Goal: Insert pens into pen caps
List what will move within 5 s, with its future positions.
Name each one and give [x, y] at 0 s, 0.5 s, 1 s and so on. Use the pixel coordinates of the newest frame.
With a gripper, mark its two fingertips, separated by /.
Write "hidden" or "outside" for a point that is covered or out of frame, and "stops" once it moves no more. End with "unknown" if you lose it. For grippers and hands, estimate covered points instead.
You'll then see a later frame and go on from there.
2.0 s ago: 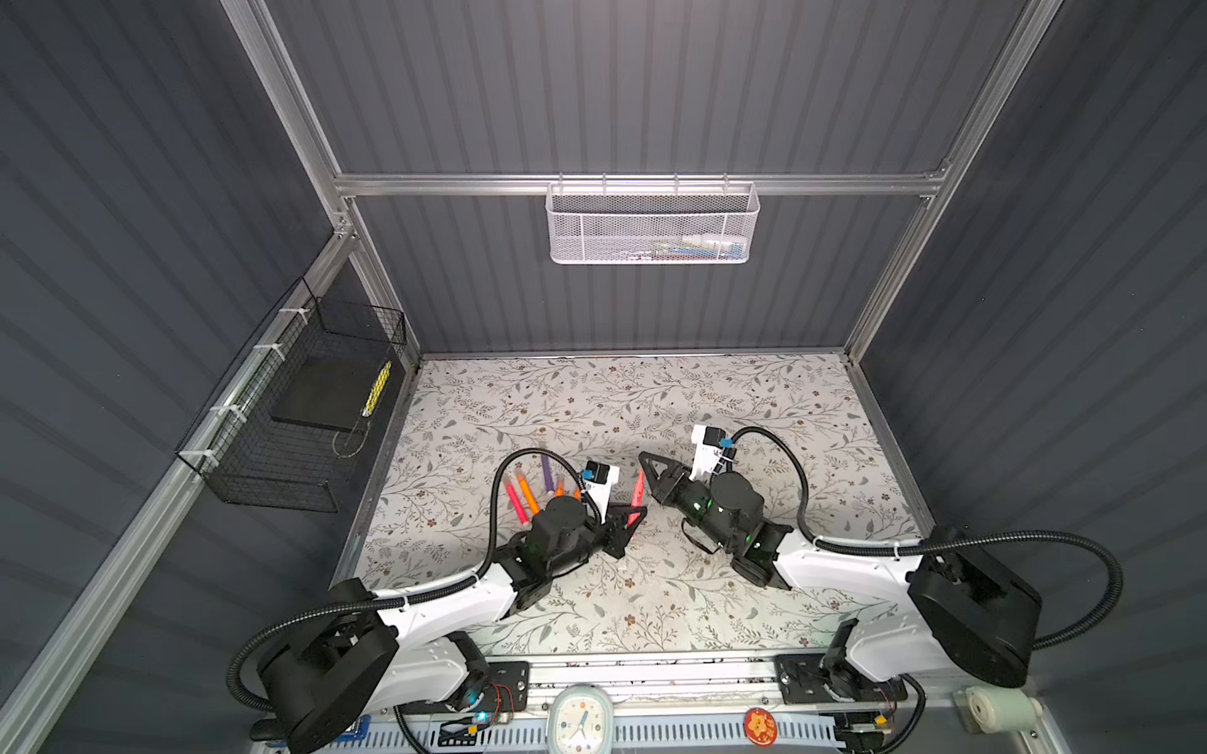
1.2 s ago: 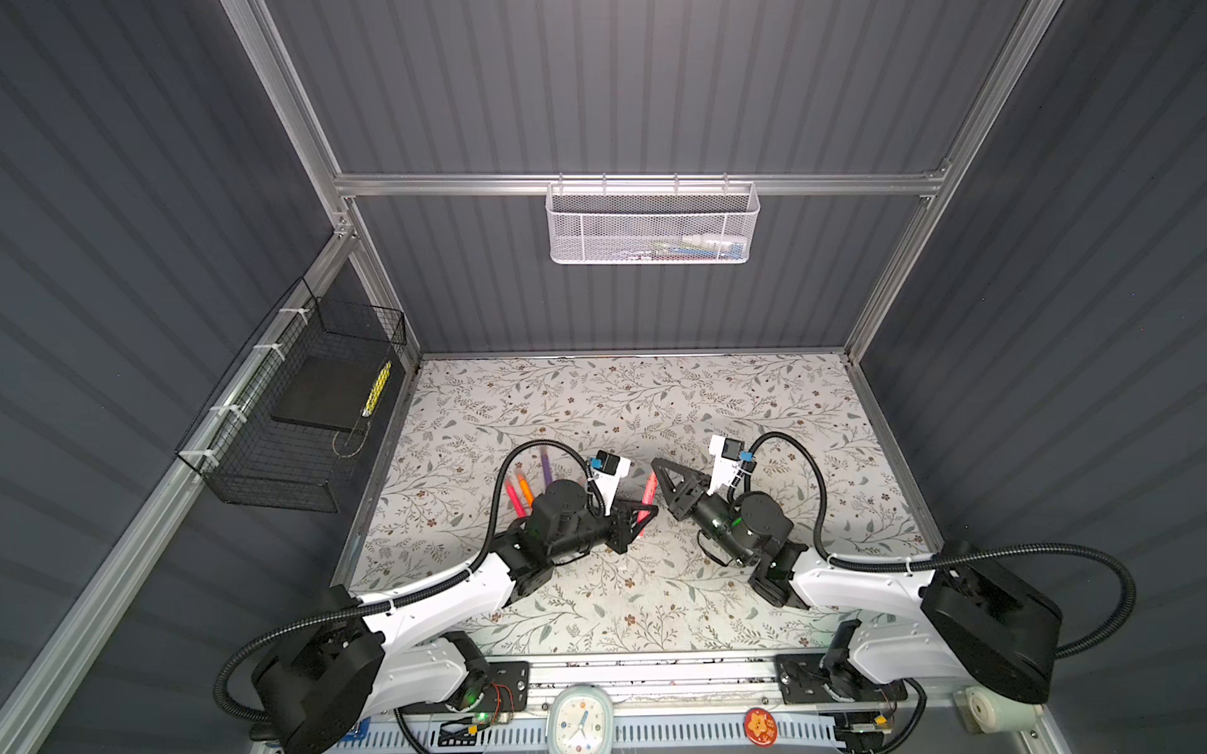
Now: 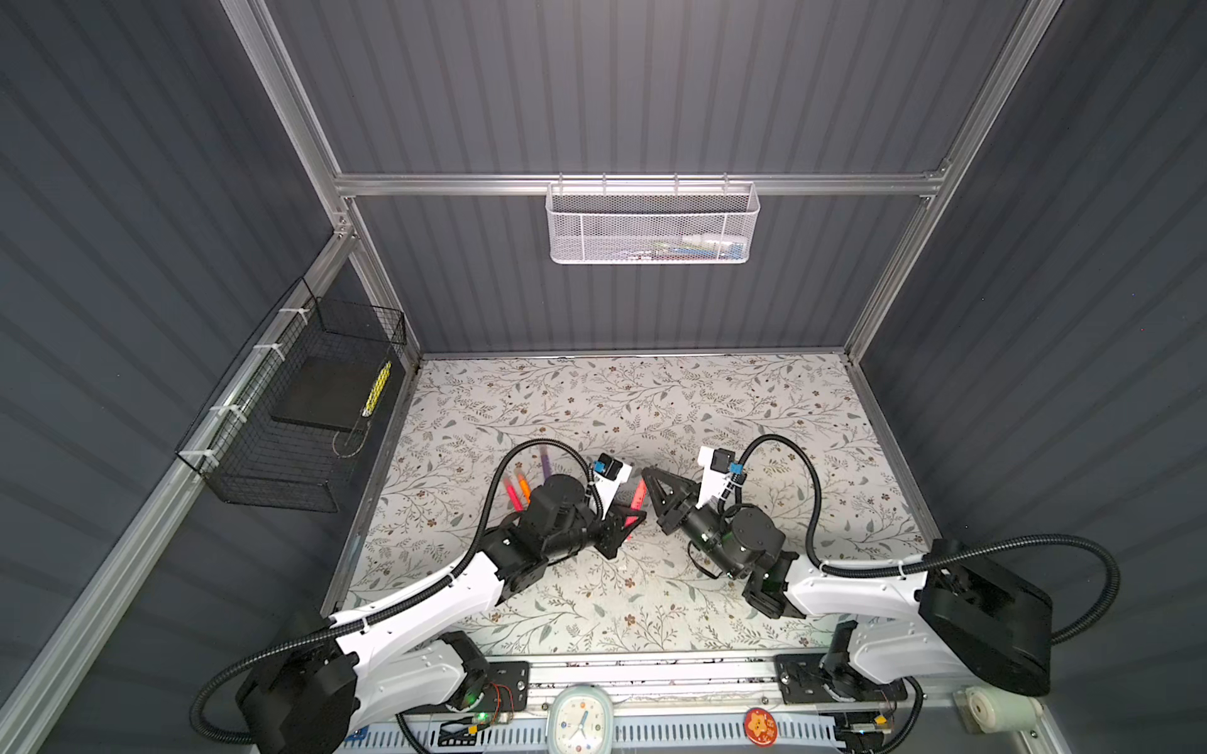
pink highlighter pen: [636, 505] [618, 461] [600, 418] [618, 471] [633, 508] [634, 513] [634, 513] [635, 512] [626, 503] stops
left gripper: [639, 509]/[645, 516] [622, 466]/[630, 473] [605, 423]/[614, 429] [623, 477]/[630, 483] [637, 515]/[644, 522] [639, 517]/[644, 525] [637, 518]/[643, 526] [637, 518]/[642, 525] [628, 504]/[633, 512] [622, 489]/[630, 499] [627, 486]/[634, 496]
right gripper: [641, 473]/[647, 467] [633, 501]/[643, 492] [626, 528]/[640, 517] [646, 500]/[666, 488] [637, 481]/[657, 471] [629, 473]/[640, 466] [632, 474]/[637, 469] [637, 476]/[641, 470] [634, 464]/[637, 458] stops

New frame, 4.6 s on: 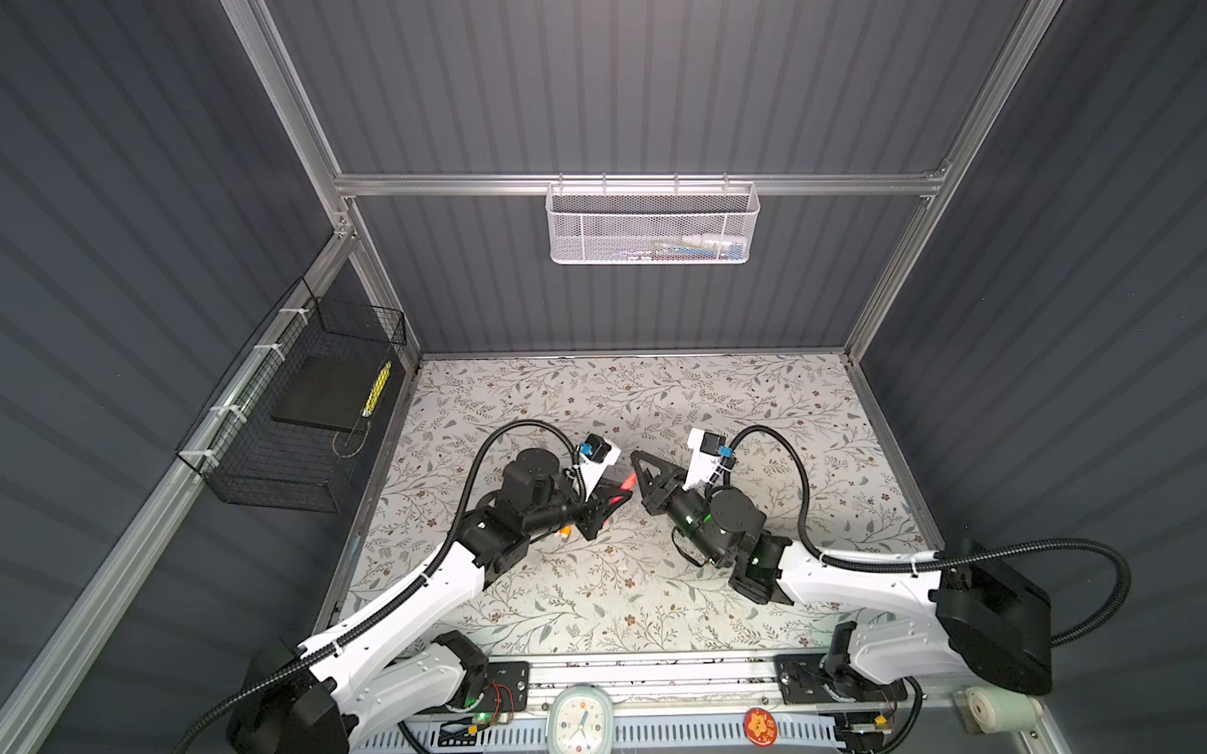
pink highlighter pen: [621, 494] [623, 496] [626, 501] [631, 515] [631, 517] [612, 486] [601, 488] [598, 508] stops
left gripper: [622, 486]/[630, 496] [628, 486]/[635, 496] [633, 489]/[640, 499] [637, 500]/[644, 509] [637, 500]/[645, 509] [614, 472]/[623, 479] [600, 481]/[608, 487] [595, 502]/[605, 506] [593, 501]/[607, 505] [589, 486]/[604, 489] [580, 462]/[596, 464]
right gripper: [630, 456]/[636, 451] [634, 458]/[639, 453] [637, 463]/[642, 458] [639, 475]/[645, 469] [642, 475]/[648, 470] [632, 488]/[649, 477] [636, 491]/[668, 481] [628, 483]/[666, 474] [629, 480]/[669, 469] [670, 477]/[705, 464] [727, 475]/[751, 455]

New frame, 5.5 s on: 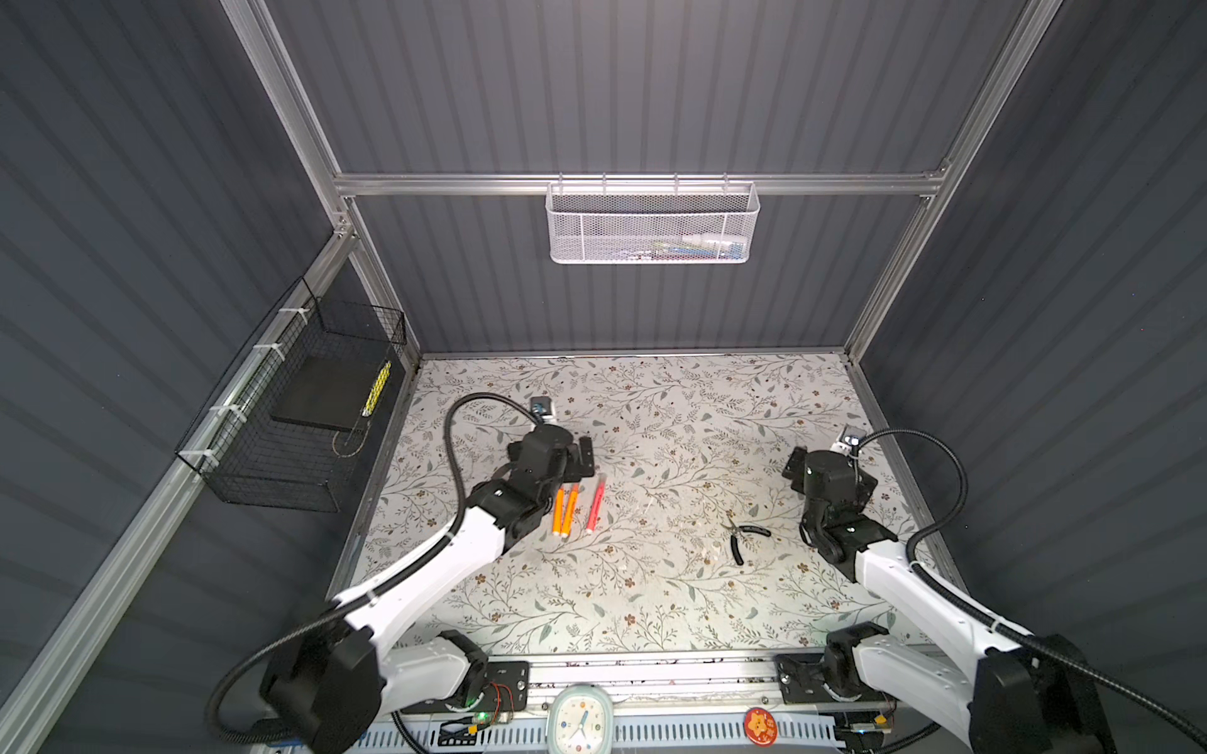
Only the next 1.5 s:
left gripper: [571, 439]/[588, 439] [444, 487]/[474, 483] [454, 469]/[509, 463] [449, 464]/[505, 454]

